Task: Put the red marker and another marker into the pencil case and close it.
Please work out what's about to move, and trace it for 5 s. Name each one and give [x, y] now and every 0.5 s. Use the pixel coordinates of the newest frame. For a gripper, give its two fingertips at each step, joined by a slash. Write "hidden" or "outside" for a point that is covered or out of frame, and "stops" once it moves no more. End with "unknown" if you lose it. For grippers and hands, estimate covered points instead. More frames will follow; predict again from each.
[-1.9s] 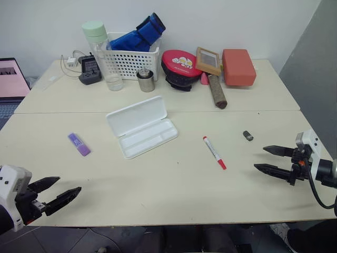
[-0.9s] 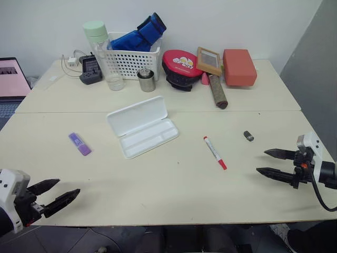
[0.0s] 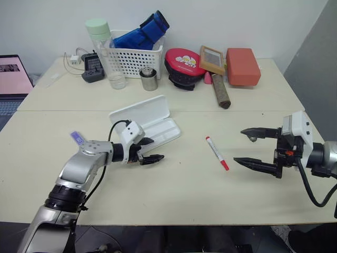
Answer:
white plastic pencil case: [145, 126] [145, 126] [148, 128] [150, 130] [162, 142] [170, 154] [177, 165] stops
left gripper: [154, 141]/[164, 156] [156, 141]/[164, 153] [158, 144]/[164, 152] [160, 147]/[164, 152] [169, 162]/[171, 165] [175, 177]/[177, 181] [180, 189]/[182, 196] [182, 188]/[184, 202] [184, 171]/[189, 193] [187, 144]/[197, 170] [190, 128]/[201, 155]
right gripper: [240, 132]/[233, 159] [240, 131]/[233, 158] [241, 130]/[234, 157] [243, 129]/[235, 156] [243, 130]/[236, 157] [244, 135]/[237, 163] [244, 139]/[238, 168] [244, 139]/[237, 168] [244, 141]/[236, 167] [242, 145]/[230, 163] [232, 149]/[215, 160]

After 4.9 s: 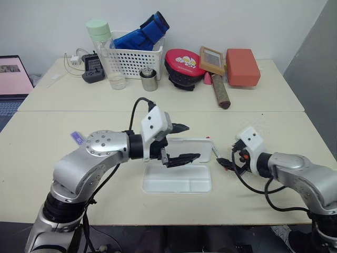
red and white marker: [217, 153] [216, 153] [222, 150] [229, 148] [206, 141] [183, 161] [179, 168] [180, 170] stops
left gripper: [190, 128]/[201, 155] [193, 129]/[203, 157] [192, 129]/[202, 156] [191, 128]/[202, 155] [156, 125]/[165, 153] [135, 139]/[141, 169] [123, 137]/[134, 161] [113, 129]/[129, 145] [95, 118]/[118, 122] [79, 136]/[102, 133] [71, 147]/[91, 139]
right gripper: [233, 147]/[216, 159] [230, 157]/[211, 163] [233, 154]/[222, 159] [236, 151]/[232, 154] [215, 142]/[213, 149] [191, 158]/[189, 165] [188, 150]/[187, 164] [191, 134]/[190, 158] [193, 115]/[192, 145] [189, 103]/[187, 133] [186, 96]/[184, 126]

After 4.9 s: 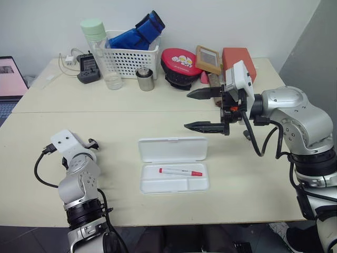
purple marker: hidden hidden hidden [105, 120] [150, 123] [164, 170] [164, 182] [163, 184] stops
left gripper: [70, 147]/[92, 140] [73, 145]/[90, 138] [76, 142]/[88, 137] [100, 124]/[109, 125] [142, 123]/[150, 133] [158, 166]/[161, 178] [159, 176]/[160, 188] [159, 175]/[160, 190] [169, 164]/[171, 187] [190, 137]/[198, 164] [204, 116]/[218, 140]
right gripper: [186, 95]/[184, 125] [186, 100]/[184, 130] [185, 104]/[185, 135] [195, 112]/[196, 145] [213, 126]/[216, 159] [219, 136]/[220, 168] [219, 140]/[220, 171] [219, 139]/[219, 171] [221, 137]/[220, 166] [234, 129]/[225, 150] [247, 124]/[232, 135]

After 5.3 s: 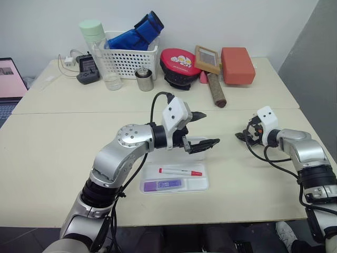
small dark grey eraser: [247, 135] [250, 137] [241, 139] [214, 167] [202, 176] [199, 181] [198, 184] [199, 185] [198, 185] stops
left gripper: [207, 115]/[220, 140] [206, 114]/[219, 139] [193, 120]/[202, 146] [175, 142]/[178, 172] [170, 149]/[172, 181] [167, 146]/[169, 177] [160, 138]/[164, 169] [131, 136]/[139, 162] [126, 139]/[134, 167] [127, 141]/[134, 169] [127, 141]/[134, 169]
right gripper: [249, 125]/[235, 134] [247, 133]/[244, 137] [236, 135]/[235, 139] [209, 164]/[208, 169] [197, 174]/[197, 180] [193, 173]/[194, 184] [191, 159]/[192, 184] [191, 123]/[192, 149] [185, 115]/[184, 129] [179, 125]/[178, 130] [178, 134]/[177, 137]

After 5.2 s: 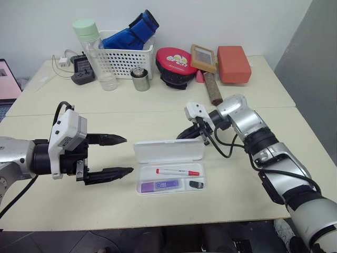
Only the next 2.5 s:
white plastic pencil case: [170, 167] [170, 173] [171, 179] [172, 179] stops
left gripper: [127, 140]/[134, 169] [128, 140]/[134, 169] [128, 140]/[135, 168] [129, 136]/[136, 163] [129, 131]/[138, 156] [125, 119]/[139, 138]
right gripper: [177, 137]/[177, 140] [178, 150]/[178, 153] [177, 166]/[177, 168] [178, 158]/[178, 162] [179, 141]/[179, 148] [192, 125]/[189, 134]

